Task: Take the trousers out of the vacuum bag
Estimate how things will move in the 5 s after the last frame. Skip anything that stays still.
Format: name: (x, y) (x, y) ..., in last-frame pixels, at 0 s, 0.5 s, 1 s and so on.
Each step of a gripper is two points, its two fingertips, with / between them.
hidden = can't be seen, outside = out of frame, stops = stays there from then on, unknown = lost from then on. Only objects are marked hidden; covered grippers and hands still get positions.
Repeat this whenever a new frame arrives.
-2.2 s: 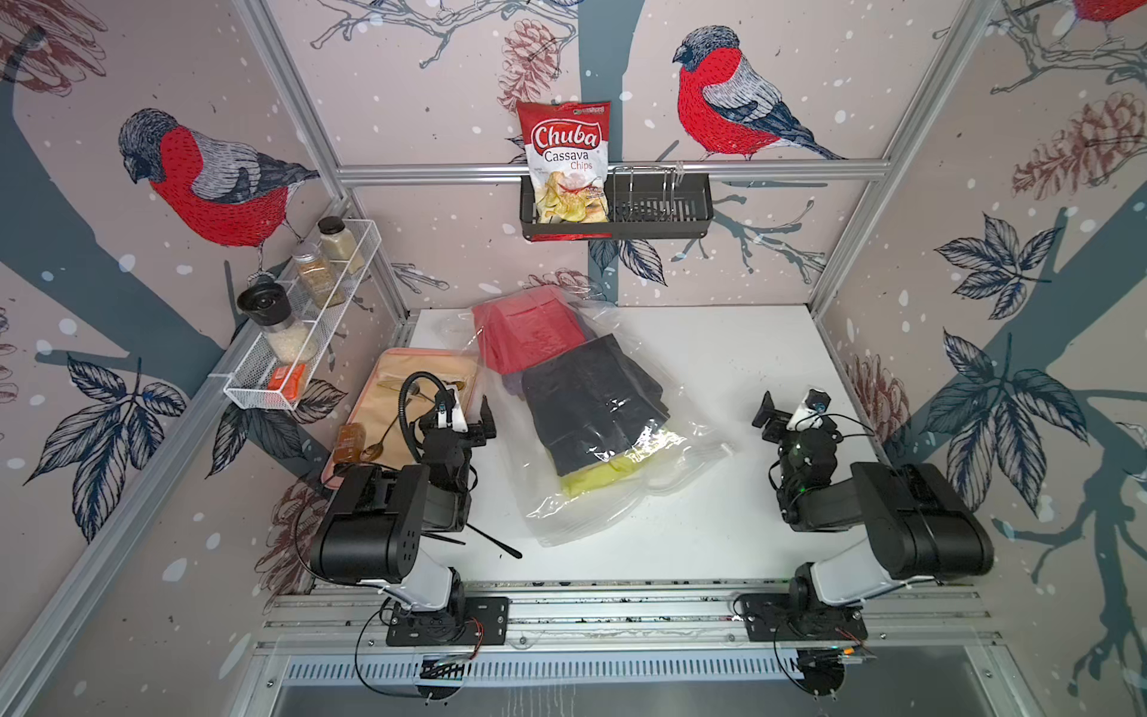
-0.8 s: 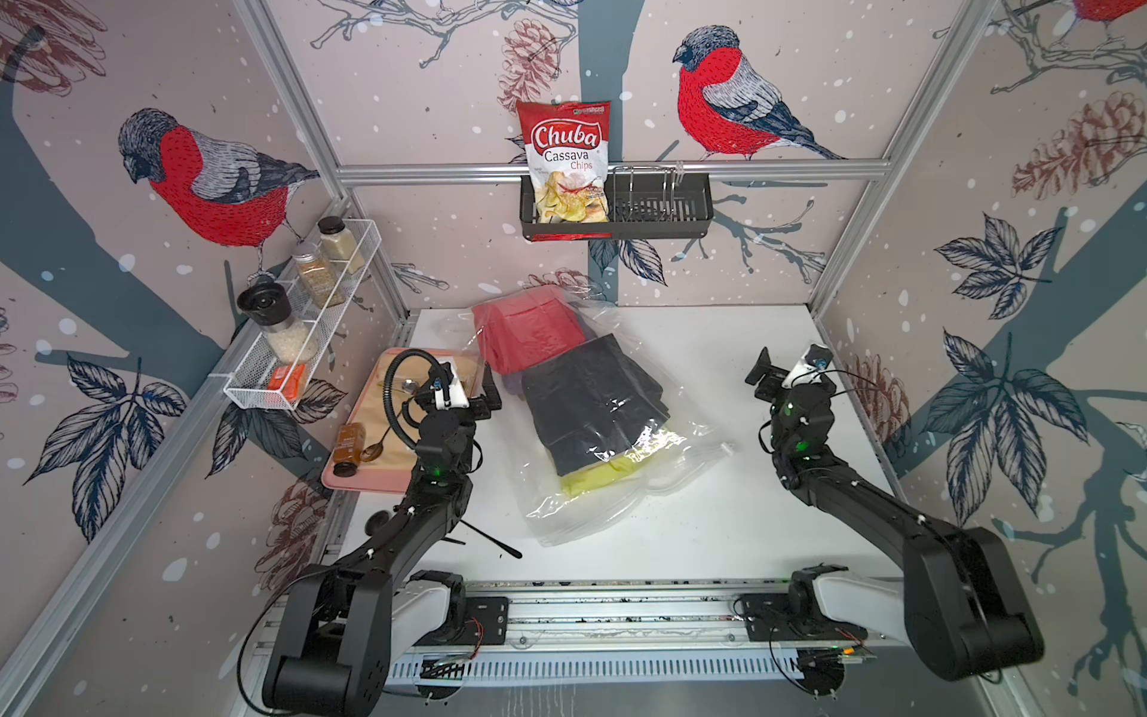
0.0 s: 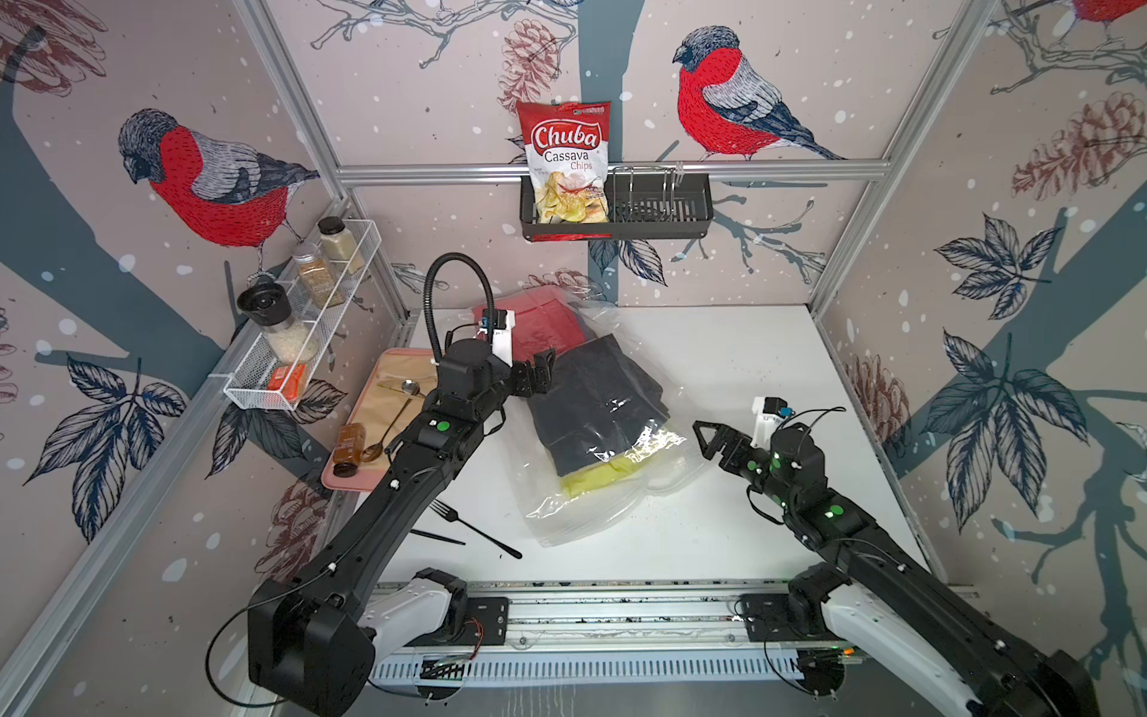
robot's left gripper: (509, 347)/(553, 352) (522, 365)/(562, 369) (526, 365)/(566, 370) (527, 363)/(566, 368) (524, 361)/(563, 364) (477, 359)/(511, 343) (514, 347)/(545, 336) (532, 332)/(564, 327) (542, 341)/(575, 340) stops
robot's right gripper: (696, 424)/(726, 437) (681, 465)/(707, 480) (669, 449)/(688, 462) (698, 426)/(700, 429) (703, 385)/(703, 385) (691, 389)/(697, 395) (688, 426)/(700, 434) (675, 473)/(692, 480) (672, 463)/(692, 471) (655, 448)/(670, 455) (648, 439)/(654, 449)

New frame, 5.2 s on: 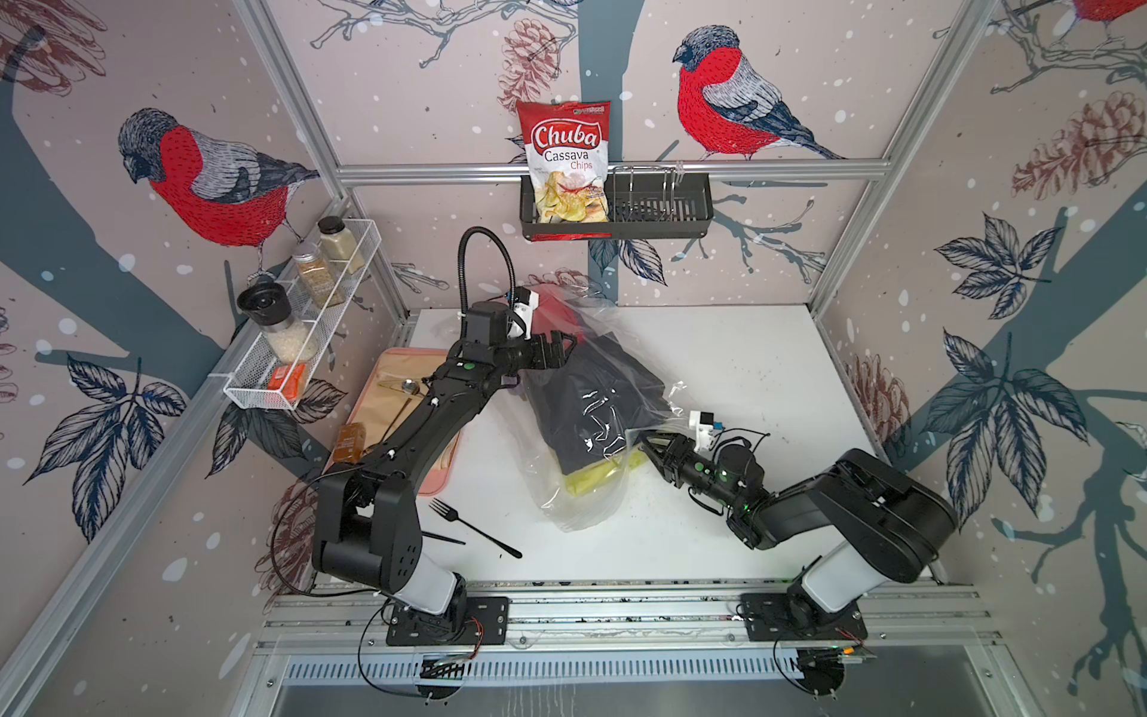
robot's left gripper: (542, 340)/(576, 341) (581, 367)/(612, 376) (612, 430)/(644, 453) (626, 453)/(659, 478) (646, 445)/(654, 450) (655, 418)/(656, 418) (653, 417)/(654, 418) (647, 409)/(648, 410) (634, 399)/(635, 399) (646, 405)/(647, 405) (645, 403)/(646, 404)
robot's right gripper: (640, 436)/(643, 446) (649, 441)/(653, 448) (660, 442)/(669, 450) (661, 438)/(670, 446) (666, 444)/(675, 453) (660, 450)/(668, 457) (648, 433)/(656, 442) (657, 447)/(667, 458) (663, 453)/(674, 465) (651, 432)/(660, 442) (642, 424)/(650, 434)

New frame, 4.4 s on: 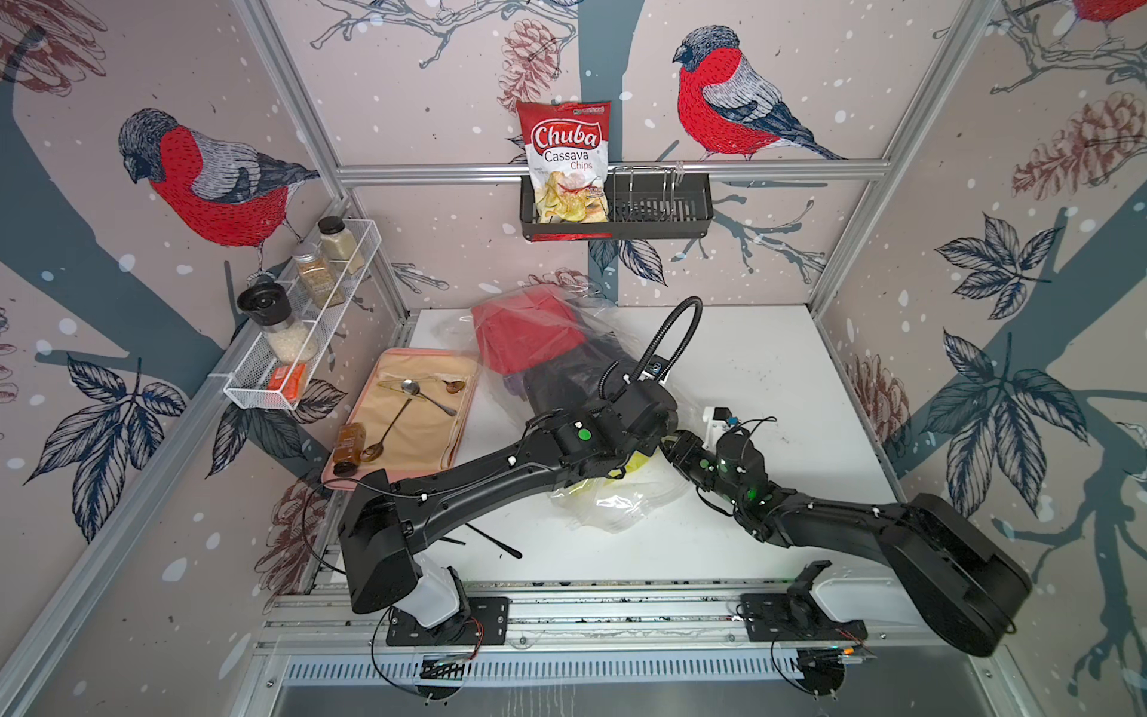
black folded trousers: (593, 400) (593, 400) (593, 400) (593, 400) (599, 403) (618, 429) (623, 438) (619, 436) (615, 432) (624, 444) (637, 455)
robot's left gripper: (645, 406)/(646, 407) (645, 404)/(646, 404) (645, 403)/(646, 403) (645, 404)/(646, 404) (635, 399)/(636, 400) (634, 398)/(634, 399) (633, 399)/(634, 399) (632, 401)/(633, 401) (631, 402)/(631, 403) (626, 397)/(626, 397) (626, 391)/(627, 391)
robot's right gripper: (654, 433)/(663, 443) (643, 425)/(651, 435) (642, 424)/(651, 435) (631, 416)/(641, 427) (639, 423)/(640, 425) (651, 433)/(652, 435) (650, 450)/(655, 457) (630, 457)/(635, 466) (624, 445)/(628, 454) (634, 451)/(634, 452) (644, 452)/(644, 454)

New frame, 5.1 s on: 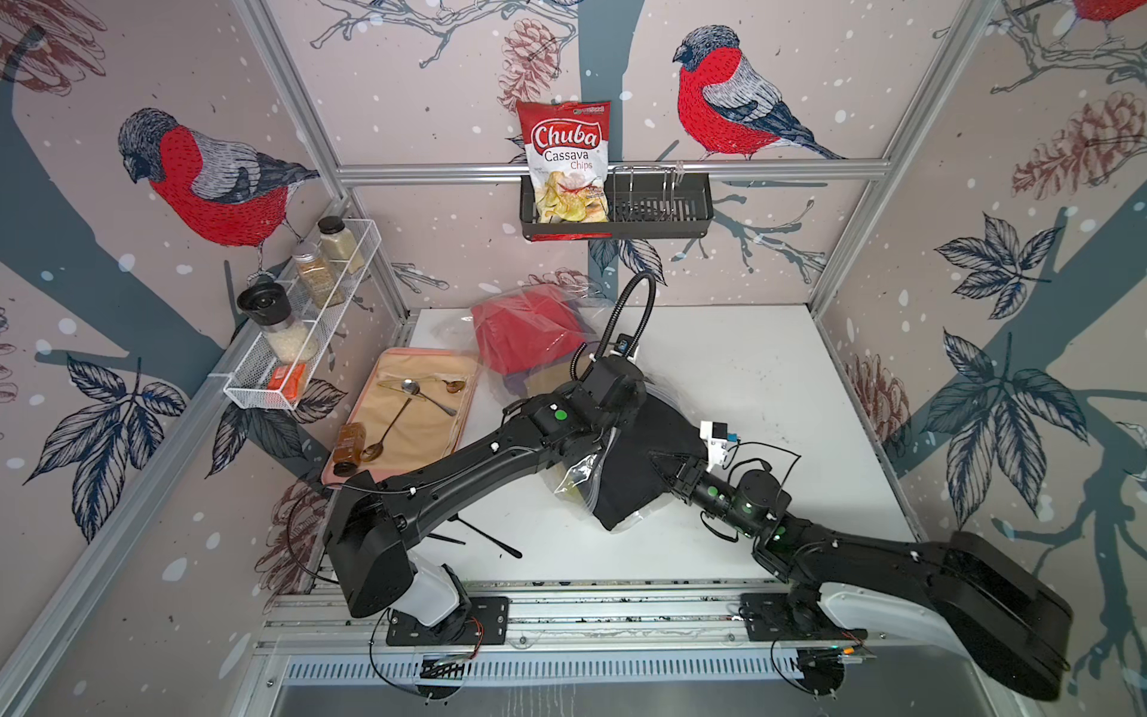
black folded trousers: (640, 457) (661, 460) (689, 451) (728, 421) (762, 393) (757, 379) (740, 396) (737, 420) (743, 432) (750, 442) (756, 448)
robot's left gripper: (623, 388)/(624, 389) (619, 386)/(619, 386) (618, 392)/(619, 393) (610, 398)/(611, 399) (603, 406)/(604, 407) (599, 408)/(600, 409) (600, 406)/(601, 406) (597, 400)/(598, 400) (586, 395)/(587, 395) stops
robot's right gripper: (648, 453)/(648, 455) (672, 456)/(673, 459) (706, 441)/(708, 444) (755, 404)/(757, 406) (773, 369)/(777, 373) (777, 352)/(778, 356) (753, 372)/(754, 376) (754, 420)/(756, 423) (762, 450)/(765, 454) (766, 447)/(775, 470) (787, 447)/(801, 481)

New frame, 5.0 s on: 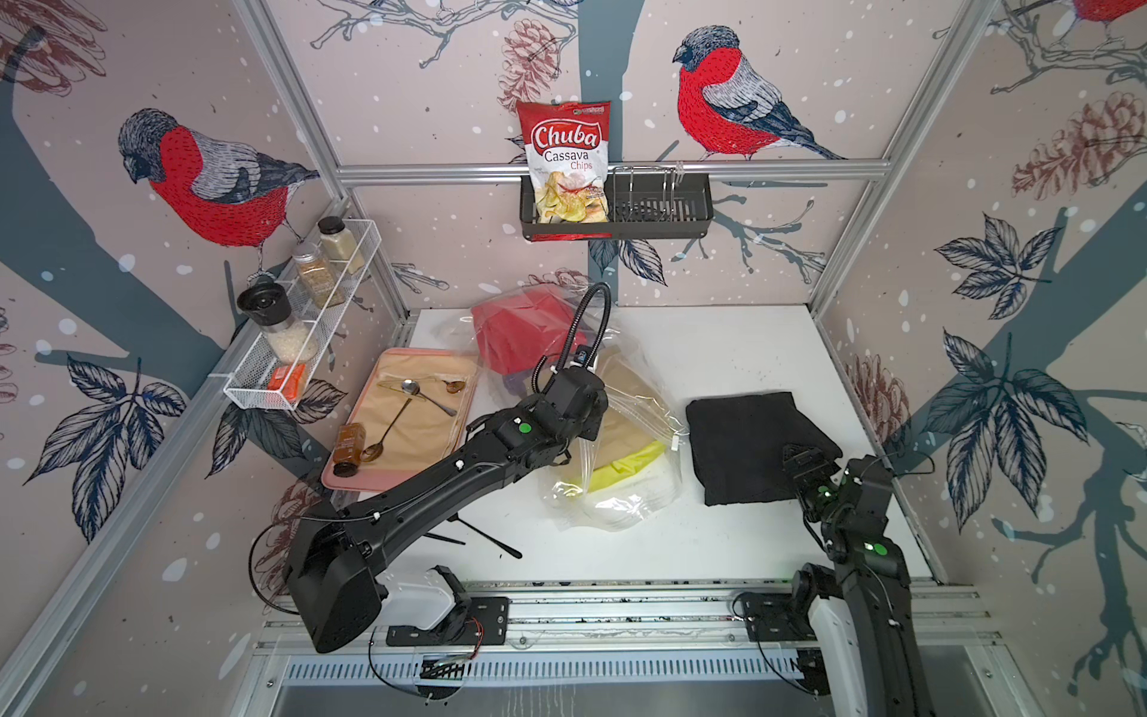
black folded trousers: (756, 448) (747, 445) (755, 443) (755, 439) (754, 434) (751, 428) (751, 428) (749, 425) (749, 410) stops
robot's right gripper: (786, 448)/(799, 481) (772, 463)/(779, 479) (811, 434)/(828, 468) (781, 406)/(802, 435) (739, 419)/(764, 449) (732, 379)/(759, 404) (727, 400)/(768, 415) (724, 411)/(766, 422) (726, 380)/(769, 390) (705, 398)/(739, 410) (656, 459)/(676, 464)

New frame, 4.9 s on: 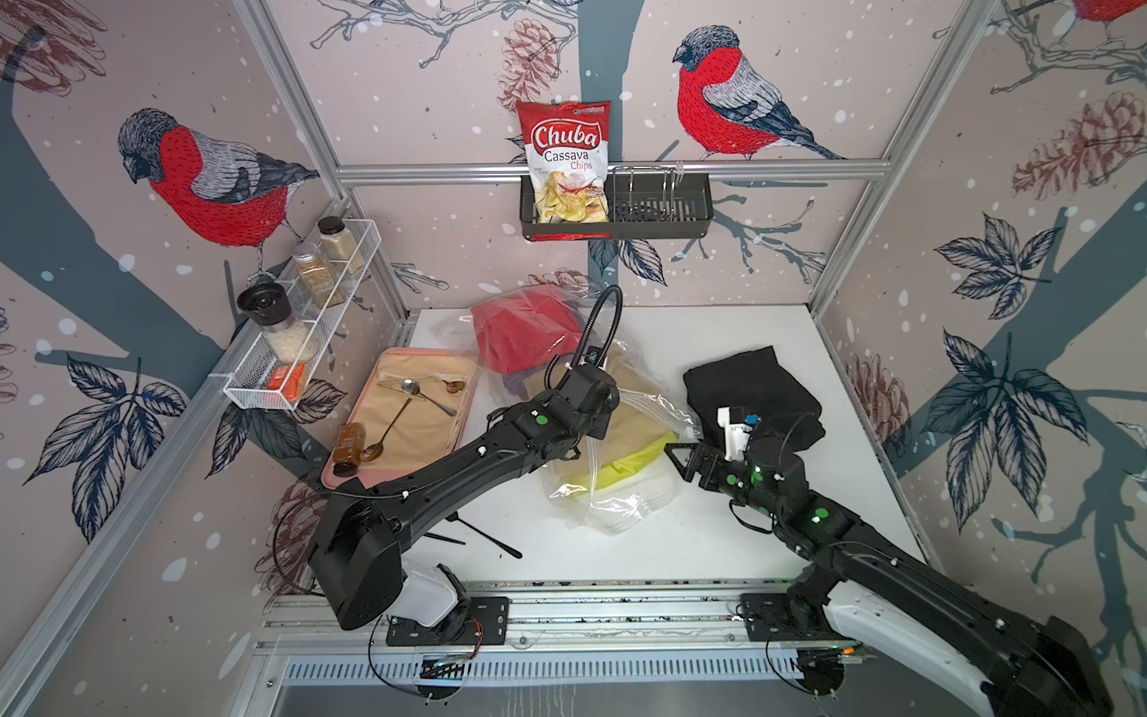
tan folded trousers: (604, 418) (604, 418) (604, 418) (604, 418) (604, 418) (604, 418) (610, 426) (621, 445) (631, 463) stops
robot's right gripper: (666, 448)/(689, 454) (646, 458)/(657, 466) (627, 443)/(637, 454) (621, 443)/(630, 456) (618, 437)/(627, 450) (617, 432)/(626, 443) (629, 438)/(631, 440) (645, 453)/(646, 455) (661, 486)/(663, 488) (655, 480)/(666, 493) (645, 476)/(655, 487)

